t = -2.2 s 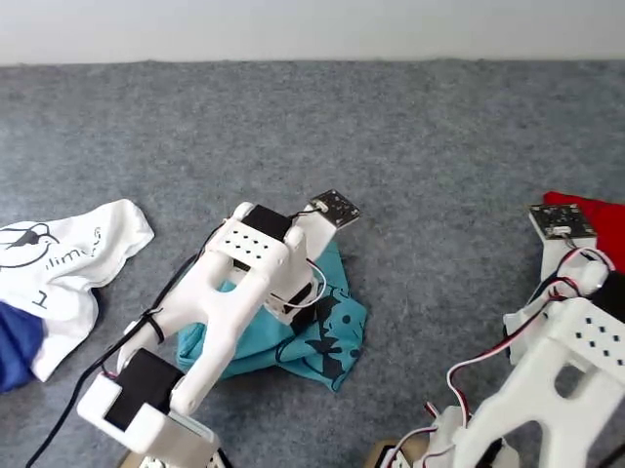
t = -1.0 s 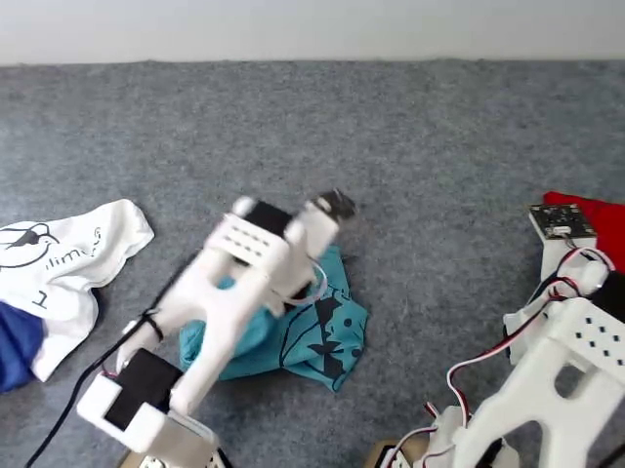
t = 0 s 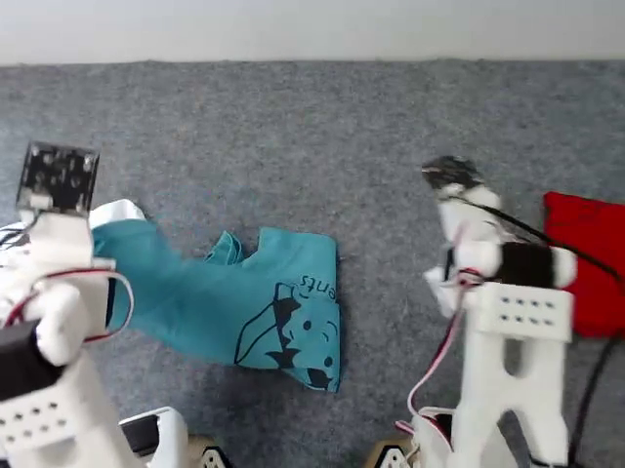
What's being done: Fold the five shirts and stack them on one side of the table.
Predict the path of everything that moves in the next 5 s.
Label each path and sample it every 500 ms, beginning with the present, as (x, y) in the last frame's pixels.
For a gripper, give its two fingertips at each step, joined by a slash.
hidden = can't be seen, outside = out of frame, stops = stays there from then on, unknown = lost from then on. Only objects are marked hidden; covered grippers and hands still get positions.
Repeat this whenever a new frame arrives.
teal printed T-shirt: (236, 297) (234, 303) (231, 309) (229, 307) (231, 269) (233, 232) (233, 197) (241, 200) (278, 215) (308, 223) (310, 217)
left gripper: (103, 285)/(95, 283) (103, 301)/(95, 299) (103, 317)/(95, 315) (98, 319)/(90, 318) (70, 269)/(59, 268) (42, 218)/(29, 219) (15, 163)/(3, 165) outside outside (107, 104)/(90, 91) (155, 81)/(146, 67)
right gripper: (444, 292)/(456, 289) (373, 279)/(386, 272) (301, 265)/(317, 255) (253, 241)/(269, 230) (296, 178)/(312, 168) (339, 115)/(354, 107) (397, 56)/(411, 51) (499, 56)/(527, 62) (513, 69)/(538, 72) (471, 89)/(483, 85) (437, 97)/(448, 93)

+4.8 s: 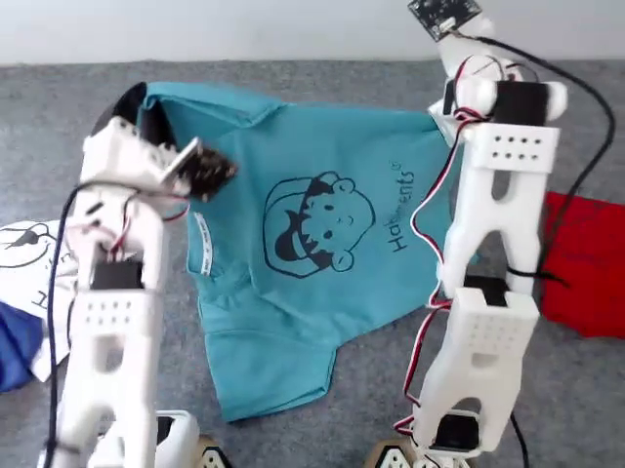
teal printed T-shirt: (309, 229) (312, 200) (317, 228) (321, 256) (330, 243) (375, 254) (379, 268) (374, 278) stops
left gripper: (153, 98)/(144, 86) (157, 55)/(148, 40) (181, 132)/(173, 120) (205, 209)/(197, 200) (146, 183)/(112, 160) (100, 71)/(57, 35) (147, 165)/(114, 136) (207, 300)/(185, 276) (231, 376)/(217, 339) (241, 380)/(231, 343) (252, 386)/(242, 347)
right gripper: (441, 116)/(452, 112) (431, 67)/(441, 63) (430, 113)/(441, 109) (430, 159)/(440, 156) (467, 133)/(478, 129) (510, 95)/(522, 90) (508, 115)/(519, 111) (491, 147)/(505, 143) (463, 168)/(493, 164) (501, 188)/(527, 185) (518, 246)/(534, 244)

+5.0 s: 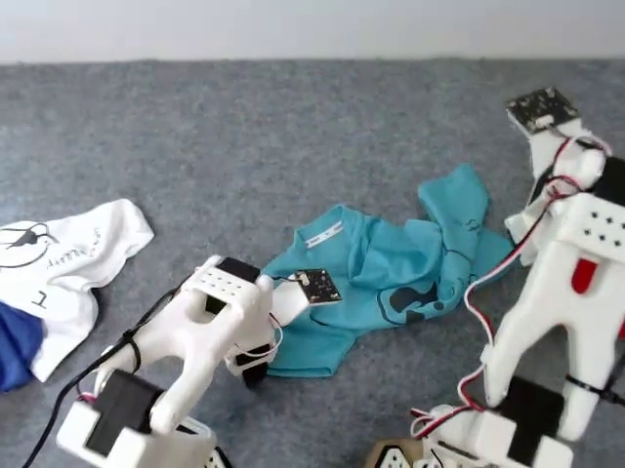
teal printed T-shirt: (376, 279) (376, 279) (376, 279) (376, 279) (376, 279) (376, 279) (376, 279) (367, 256) (320, 235) (277, 248) (281, 250)
left gripper: (252, 386)/(242, 347) (251, 363)/(240, 331) (258, 358)/(245, 325) (252, 357)/(240, 320) (258, 362)/(244, 324) (253, 372)/(244, 336) (250, 365)/(244, 351) (241, 292)/(233, 285) (164, 235)/(157, 229) (100, 271)/(90, 269) (95, 290)/(84, 289)
right gripper: (518, 246)/(534, 244) (515, 265)/(528, 263) (515, 265)/(528, 263) (522, 267)/(535, 265) (524, 267)/(537, 265) (524, 267)/(537, 265) (524, 267)/(537, 265) (520, 284)/(532, 283) (477, 314)/(489, 312) (411, 302)/(423, 298) (360, 258)/(371, 253)

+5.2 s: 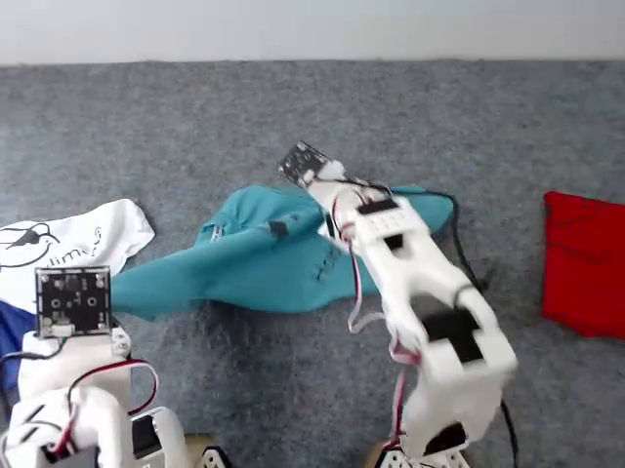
teal printed T-shirt: (283, 252) (269, 244) (269, 244) (267, 244) (260, 236) (253, 228) (246, 224) (239, 219) stops
right gripper: (340, 241)/(351, 235) (311, 163)/(331, 148) (317, 206)/(344, 193) (319, 235)/(330, 229) (303, 200)/(318, 190) (286, 177)/(305, 162) (270, 200)/(290, 185) (255, 222)/(275, 208) (262, 231)/(279, 219) (269, 239)/(282, 230) (278, 243)/(288, 236)

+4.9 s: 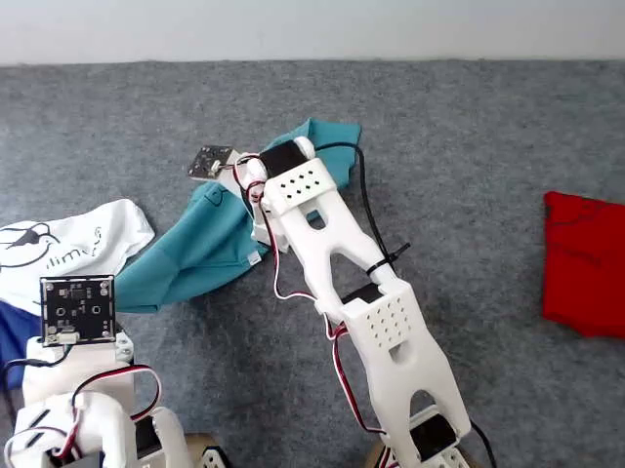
teal printed T-shirt: (239, 219) (239, 222) (239, 225) (236, 236) (229, 252) (239, 254) (239, 254) (236, 254) (233, 254) (236, 259) (241, 265)
left gripper: (96, 307)/(85, 306) (96, 307)/(85, 306) (96, 307)/(85, 306) (80, 292)/(67, 289) (54, 267)/(38, 260) (64, 276)/(52, 273) stops
right gripper: (274, 246)/(284, 239) (290, 231)/(302, 223) (305, 216)/(320, 206) (321, 215)/(340, 204) (338, 223)/(361, 211) (285, 316)/(306, 300) (261, 335)/(276, 324) (273, 321)/(286, 312) (286, 306)/(295, 300) (289, 330)/(298, 323) (286, 361)/(297, 354)

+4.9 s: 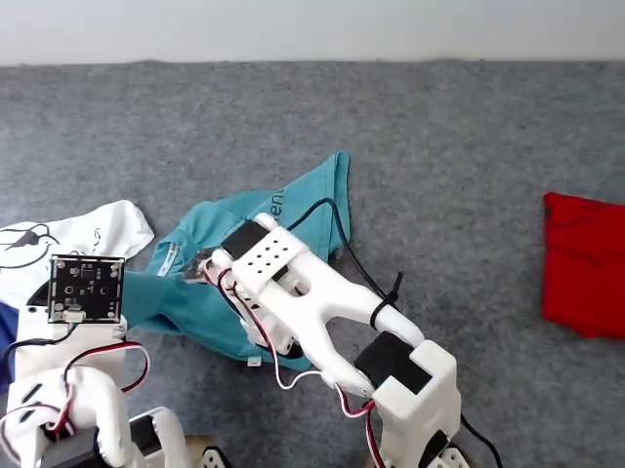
teal printed T-shirt: (240, 265) (243, 265) (244, 265) (241, 258) (238, 248) (234, 239) (253, 255) (271, 271) (279, 255) (292, 223) (298, 200)
left gripper: (67, 279)/(55, 276) (67, 279)/(55, 276) (70, 281)/(57, 278) (51, 252)/(41, 251) (27, 215)/(21, 216) (3, 177)/(0, 181) (3, 180)/(0, 183) (3, 182)/(0, 185) (38, 117)/(30, 110) (113, 69)/(103, 59) (159, 34)/(149, 23)
right gripper: (290, 357)/(300, 349) (270, 380)/(286, 372) (270, 369)/(281, 364) (318, 306)/(326, 298) (377, 231)/(384, 220) (436, 156)/(441, 141) (479, 178)/(493, 158) (522, 201)/(544, 176) (494, 158)/(512, 139) (462, 99)/(475, 86) (444, 67)/(456, 56)

